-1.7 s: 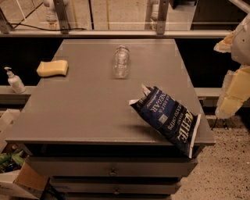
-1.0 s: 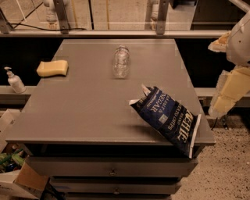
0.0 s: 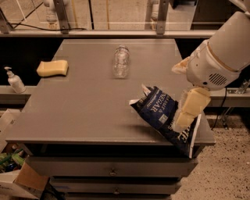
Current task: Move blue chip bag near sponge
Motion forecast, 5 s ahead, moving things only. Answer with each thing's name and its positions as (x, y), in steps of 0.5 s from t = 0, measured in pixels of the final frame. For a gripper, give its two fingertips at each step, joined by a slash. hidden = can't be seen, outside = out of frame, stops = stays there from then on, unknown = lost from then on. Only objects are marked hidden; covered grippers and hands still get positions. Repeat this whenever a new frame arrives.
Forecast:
blue chip bag: (168, 119) (168, 119) (167, 118) (163, 114) (155, 105) (146, 96) (136, 87) (124, 78) (111, 67) (97, 57) (86, 53)
robot gripper: (177, 129)/(173, 70) (162, 139)/(159, 82) (151, 135)/(152, 91) (142, 124)/(148, 93) (135, 109)/(141, 84) (126, 100)/(132, 75) (116, 91)/(123, 66) (105, 81)/(112, 57) (92, 69)/(99, 47) (79, 56)/(86, 37) (69, 52)/(76, 34)

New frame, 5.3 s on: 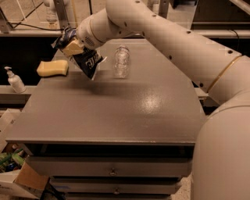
blue chip bag: (80, 53) (73, 58) (71, 62) (70, 66) (73, 69) (74, 69) (76, 69) (74, 71) (71, 73) stops
robot gripper: (64, 52)/(70, 34) (57, 57)/(64, 40) (55, 62)/(62, 45) (54, 66)/(60, 49) (56, 70)/(62, 52) (57, 71)/(63, 53) (59, 73)/(65, 54) (60, 75)/(70, 47) (60, 78)/(75, 41) (64, 76)/(79, 36) (72, 74)/(87, 31)

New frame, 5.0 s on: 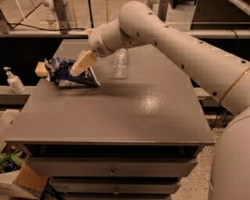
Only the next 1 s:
robot gripper: (72, 74)/(87, 31) (88, 77)/(103, 33) (107, 84)/(124, 40)

